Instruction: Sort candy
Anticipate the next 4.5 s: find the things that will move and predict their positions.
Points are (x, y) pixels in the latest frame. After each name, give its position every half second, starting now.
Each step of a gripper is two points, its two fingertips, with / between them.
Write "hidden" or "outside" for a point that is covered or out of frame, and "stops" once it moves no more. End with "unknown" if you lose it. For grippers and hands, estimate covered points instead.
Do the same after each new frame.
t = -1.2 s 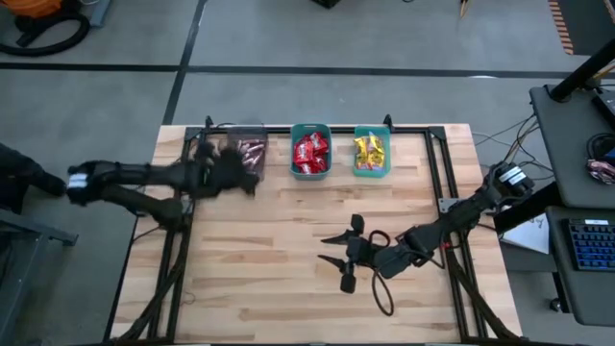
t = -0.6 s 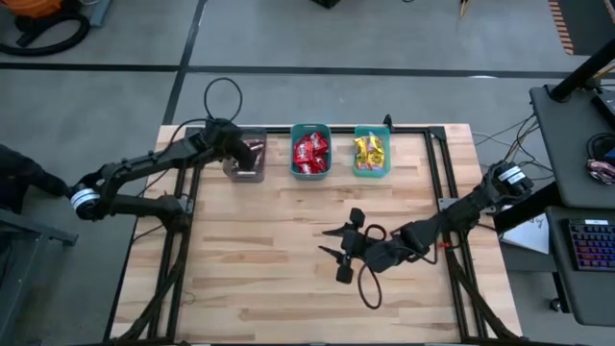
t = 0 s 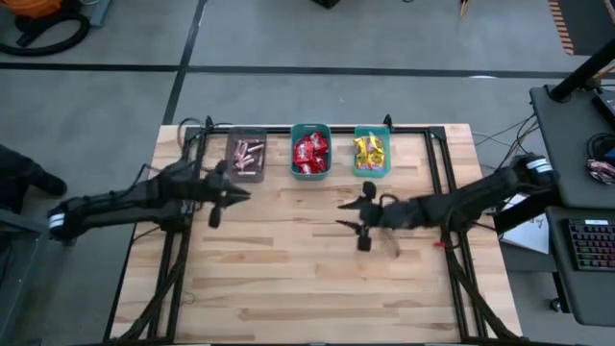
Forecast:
robot's left gripper: (251, 194)/(251, 197) (235, 201)/(235, 201) (244, 205)/(244, 205) (246, 195)/(246, 195) stops
robot's right gripper: (336, 220)/(337, 209) (358, 197)/(360, 186) (378, 197)/(380, 187) (382, 195)/(384, 185) (382, 196)/(383, 187) (386, 199)/(387, 189) (389, 216)/(387, 205) stops

